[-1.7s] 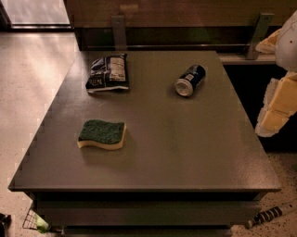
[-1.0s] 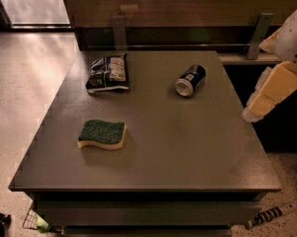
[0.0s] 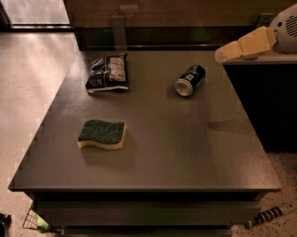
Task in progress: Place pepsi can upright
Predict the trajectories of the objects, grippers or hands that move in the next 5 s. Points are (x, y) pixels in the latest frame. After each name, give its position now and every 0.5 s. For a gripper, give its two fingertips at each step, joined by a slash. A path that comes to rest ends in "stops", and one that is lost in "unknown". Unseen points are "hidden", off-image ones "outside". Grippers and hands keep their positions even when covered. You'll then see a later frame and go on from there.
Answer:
robot gripper: (218, 56)/(266, 50) (206, 47)/(259, 55) (198, 44)/(254, 58) (193, 46)/(251, 60) (184, 48)/(244, 65) (175, 50)/(236, 70) (174, 54)/(231, 76) (172, 58)/(226, 81) (174, 67)/(214, 85) (178, 75)/(203, 87) (179, 75)/(199, 85)

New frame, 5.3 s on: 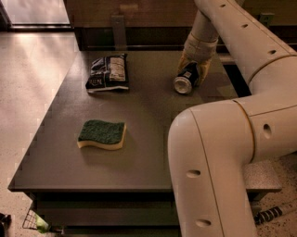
blue pepsi can: (188, 78) (189, 75) (195, 68) (203, 59) (207, 51) (206, 46) (203, 44) (203, 49) (202, 54) (201, 58) (200, 62)
robot gripper: (178, 74)/(199, 85) (179, 72)/(200, 82) (185, 64)/(205, 74) (191, 53)/(212, 63) (194, 45)/(215, 53) (194, 40)/(213, 45) (191, 39)/(207, 40) (190, 45)/(205, 42) (190, 51)/(203, 45) (190, 56)/(202, 47) (189, 61)/(201, 50)

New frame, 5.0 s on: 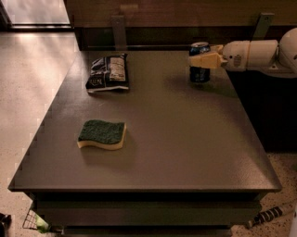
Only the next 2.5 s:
blue pepsi can: (200, 62) (201, 66) (202, 69) stops
robot gripper: (189, 61)/(201, 50) (191, 66)/(203, 53) (192, 69)/(204, 56) (192, 69)/(204, 56) (192, 69)/(204, 56) (190, 74)/(204, 55)

